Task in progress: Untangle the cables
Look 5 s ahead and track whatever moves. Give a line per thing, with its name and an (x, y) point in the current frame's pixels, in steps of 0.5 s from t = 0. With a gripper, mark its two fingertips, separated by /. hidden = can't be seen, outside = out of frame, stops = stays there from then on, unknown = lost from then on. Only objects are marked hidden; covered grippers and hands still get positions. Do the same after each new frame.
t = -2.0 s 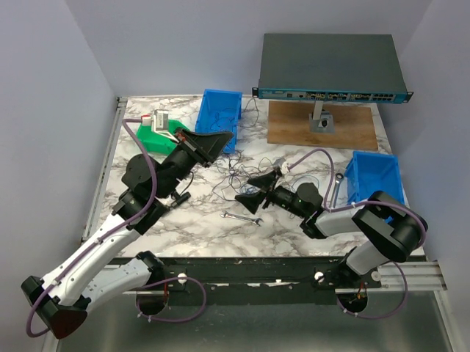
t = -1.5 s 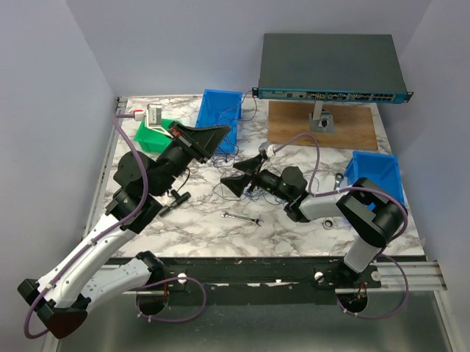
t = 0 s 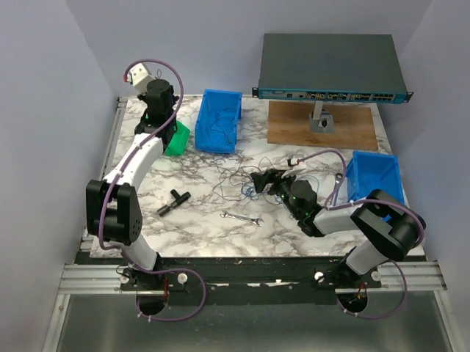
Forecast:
green plastic bin: (161, 136) (161, 136) (162, 137) (164, 139) (166, 146) (165, 157) stops
thin black cable: (159, 103) hidden hidden hidden (167, 149) (166, 159) hidden hidden (162, 156) stops
robot's left gripper: (162, 89)/(162, 89) (163, 110)/(163, 110) (159, 125)/(159, 125) (162, 145)/(162, 145) (164, 156)/(164, 156) (160, 170)/(167, 163) (160, 159)/(171, 150) (199, 166)/(220, 162) (217, 172)/(230, 173) (227, 169)/(227, 169) (215, 164)/(215, 164)
robot's right gripper: (252, 173)/(270, 170) (253, 174)/(272, 171) (254, 173)/(272, 170) (255, 173)/(273, 170) (255, 173)/(273, 170) (255, 173)/(274, 170) (253, 170)/(272, 168) (260, 167)/(278, 169) (260, 169)/(278, 170) (264, 167)/(281, 170) (280, 170)/(281, 170)

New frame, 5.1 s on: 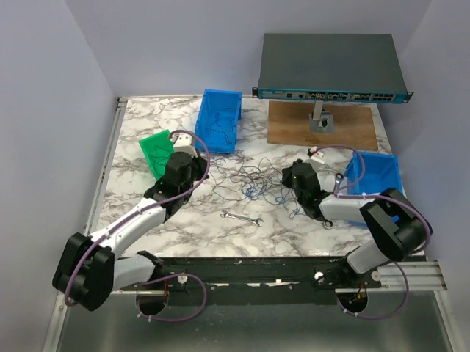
thin black cable: (236, 175) (235, 175) (234, 175) (235, 176) (236, 177) (238, 177) (243, 178) (250, 178) stops
thin black cable: (257, 180) (256, 180) (258, 181) (263, 182) (265, 185) (265, 185) (267, 181) (269, 180) (271, 181) stops
thin blue cable: (267, 193) (267, 193) (268, 195) (272, 197) (274, 199) (274, 199) (274, 197) (275, 196) (277, 196) (283, 197) (283, 197)
robot's left gripper: (207, 161)/(207, 161) (191, 162)/(192, 162) (188, 162)/(189, 162) (164, 168)/(164, 168) (203, 158)/(203, 158) (224, 150)/(224, 151) (216, 159)/(237, 160) (219, 194)/(236, 193) (215, 182)/(216, 182) (185, 177)/(203, 170) (218, 189)/(239, 179)
robot's right gripper: (285, 170)/(285, 170) (264, 168)/(283, 171) (275, 170)/(275, 170) (308, 171)/(308, 171) (260, 169)/(274, 167) (231, 194)/(236, 185) (260, 169)/(260, 169) (276, 166)/(276, 166) (296, 168)/(296, 168) (313, 169)/(313, 169) (308, 176)/(308, 176)

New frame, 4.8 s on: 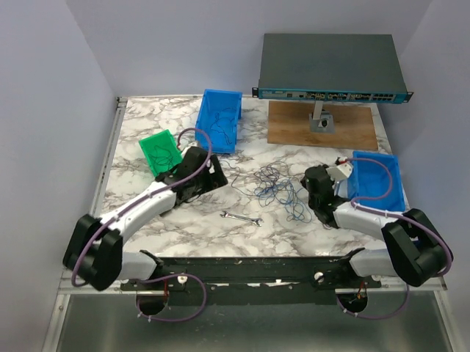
thin black cable: (248, 176) (251, 176) (253, 177) (246, 176) (235, 175) (231, 166) (228, 148) (170, 119) (164, 126) (166, 134) (164, 138)
thin black cable: (273, 181) (273, 181) (273, 181) (267, 185) (258, 191) (253, 195) (250, 197) (264, 188) stops
thin blue cable: (283, 197) (283, 197) (283, 197) (273, 199) (260, 201) (255, 203) (254, 204) (273, 194) (279, 193) stops
robot's left gripper: (204, 189)/(226, 180) (225, 190)/(242, 179) (237, 191)/(237, 191) (207, 160)/(207, 160) (206, 154)/(206, 154) (211, 140)/(212, 140) (215, 125)/(216, 125) (144, 89)/(144, 89) (146, 99)/(146, 99) (151, 99)/(151, 99) (142, 103)/(142, 103)
robot's right gripper: (309, 172)/(309, 172) (308, 176)/(309, 176) (309, 174)/(309, 174) (323, 182)/(323, 182) (289, 170)/(305, 174) (240, 193)/(252, 183) (233, 186)/(249, 179) (265, 171)/(276, 173) (281, 172)/(301, 178) (281, 168)/(301, 173) (280, 167)/(300, 172)

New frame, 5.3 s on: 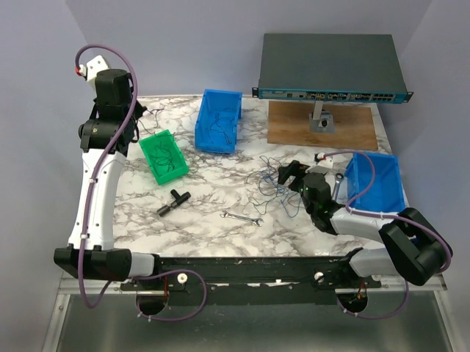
thin black cable: (159, 139) (159, 148) (161, 151) (163, 154) stops
robot's left gripper: (131, 105)/(132, 105) (134, 121)/(134, 121) (146, 144)/(146, 144) (160, 154)/(160, 154) (157, 147)/(167, 142) (152, 148)/(166, 140) (195, 168)/(215, 163) (227, 171)/(245, 174) (241, 163)/(256, 166) (246, 172)/(260, 176) (250, 174)/(260, 178)
robot's right gripper: (280, 167)/(299, 172) (280, 167)/(299, 172) (281, 167)/(300, 171) (280, 168)/(300, 172) (277, 170)/(297, 175) (277, 170)/(297, 175) (278, 171)/(298, 177) (262, 178)/(277, 180) (278, 166)/(294, 169) (282, 171)/(296, 175) (285, 172)/(293, 174)

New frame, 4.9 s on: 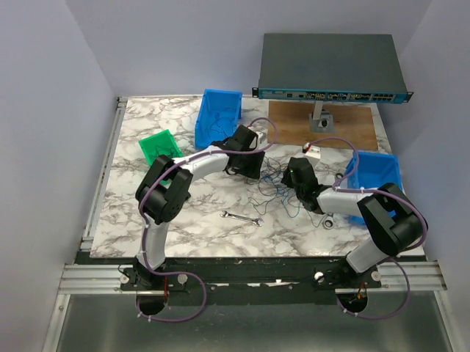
thin black cable: (265, 186) (265, 186) (265, 186) (265, 186) (265, 186) (265, 186) (265, 186) (263, 184) (259, 182) (226, 186) (218, 187)
thin blue cable: (280, 193) (280, 193) (280, 193) (280, 193) (280, 193) (280, 193) (280, 193) (280, 193) (281, 192) (250, 197) (238, 199)
robot's left gripper: (248, 174)/(259, 178) (255, 177)/(262, 180) (239, 184)/(251, 188) (241, 187)/(241, 187) (233, 181)/(246, 185) (236, 189)/(255, 194) (247, 206)/(254, 209) (244, 196)/(244, 196) (222, 187)/(222, 187) (164, 174)/(164, 174) (175, 167)/(175, 167)
robot's right gripper: (285, 172)/(294, 174) (284, 171)/(293, 173) (283, 171)/(293, 174) (283, 171)/(293, 173) (283, 171)/(293, 173) (281, 170)/(292, 173) (280, 170)/(292, 173) (276, 169)/(296, 174) (279, 171)/(293, 175) (305, 173)/(316, 182) (263, 177)/(284, 175)

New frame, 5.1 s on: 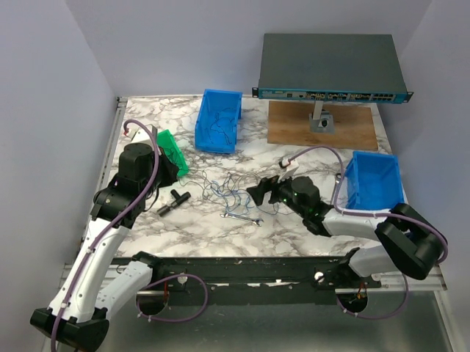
thin black cable: (218, 186) (217, 185) (220, 179) (224, 164) (214, 164) (210, 165) (222, 164) (220, 164) (206, 166) (194, 177) (202, 182)
thin blue cable: (236, 199) (235, 197) (248, 196) (294, 194) (300, 193) (300, 194) (298, 194) (298, 194) (301, 194) stops
robot's left gripper: (177, 167)/(177, 167) (184, 170)/(185, 170) (180, 160)/(180, 160) (150, 146)/(150, 146) (124, 146)/(124, 146) (122, 147)/(122, 147) (148, 137)/(148, 137) (146, 136)/(146, 136) (95, 143)/(95, 143) (53, 165)/(53, 164) (103, 143)/(103, 143)
robot's right gripper: (248, 187)/(267, 179) (218, 205)/(233, 190) (215, 189)/(232, 184) (280, 181)/(293, 187) (297, 178)/(315, 190) (300, 177)/(318, 190) (296, 175)/(317, 185) (282, 174)/(303, 179) (310, 185)/(310, 185) (328, 184)/(329, 185) (297, 170)/(320, 174)

